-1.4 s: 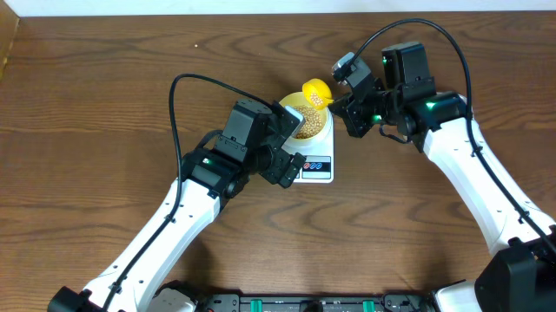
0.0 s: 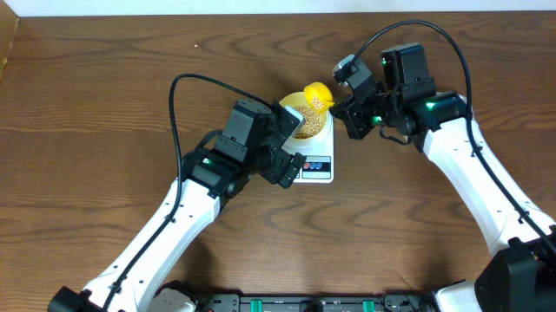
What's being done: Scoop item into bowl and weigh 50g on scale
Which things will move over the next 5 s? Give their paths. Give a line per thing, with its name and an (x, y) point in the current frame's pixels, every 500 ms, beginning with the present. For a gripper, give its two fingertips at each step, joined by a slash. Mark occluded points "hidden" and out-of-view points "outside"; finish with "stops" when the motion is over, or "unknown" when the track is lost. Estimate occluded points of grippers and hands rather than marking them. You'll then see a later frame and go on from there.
yellow plastic scoop: (324, 99) (324, 98) (323, 97) (323, 96) (322, 95) (323, 95) (323, 95) (337, 89) (396, 82) (446, 88) (467, 94)
robot's right gripper: (332, 110)/(332, 110) (330, 110)/(330, 110) (331, 109)/(331, 109) (331, 107)/(331, 107) (330, 107)/(330, 107) (331, 106)/(331, 106) (331, 106)/(331, 106) (344, 100)/(344, 100) (403, 93)/(403, 93) (448, 99)/(448, 99) (466, 104)/(466, 104)

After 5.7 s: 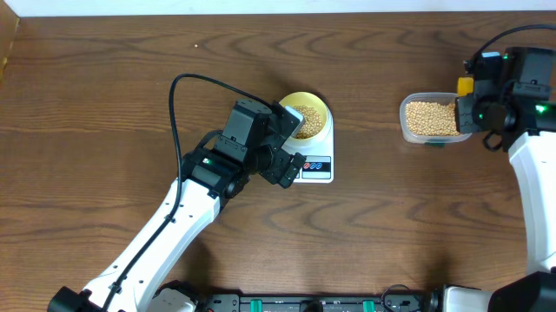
yellow plastic scoop: (471, 92) (480, 98) (456, 103) (446, 112) (442, 122) (438, 132) stops
robot's right gripper: (467, 107)/(467, 107) (469, 114)/(469, 114) (448, 111)/(448, 111) (439, 114)/(443, 117) (427, 103)/(456, 127) (424, 115)/(460, 132) (444, 100)/(490, 105) (446, 106)/(493, 110) stops

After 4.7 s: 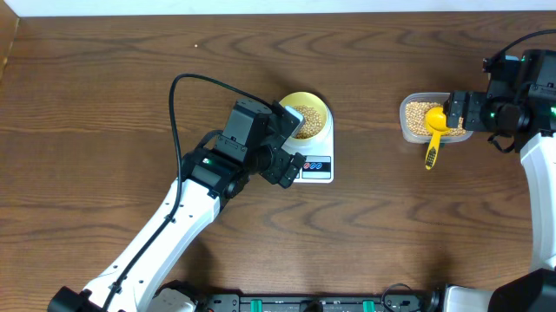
robot's left gripper: (271, 135)/(304, 160) (271, 136)/(303, 160) (255, 162)/(287, 185) (219, 169)/(258, 182) (181, 161)/(224, 163) (161, 177)/(203, 173) stops
robot's right gripper: (446, 106)/(493, 110) (446, 106)/(493, 110) (446, 106)/(493, 110) (446, 106)/(493, 110) (446, 106)/(493, 110) (446, 106)/(493, 110) (446, 106)/(493, 110) (446, 106)/(493, 110) (446, 106)/(493, 110) (446, 105)/(494, 108) (430, 87)/(479, 84)

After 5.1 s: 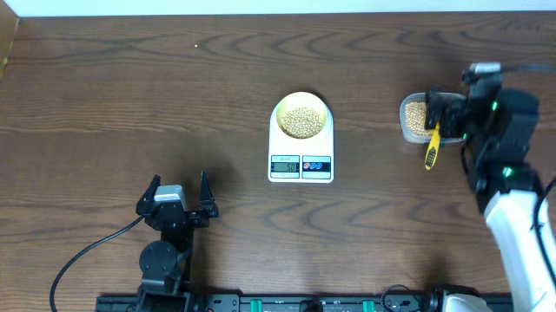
robot's right gripper: (427, 97)/(475, 93) (418, 149)/(465, 146) (415, 173)/(462, 170) (416, 176)/(464, 174) (420, 174)/(469, 172) stops

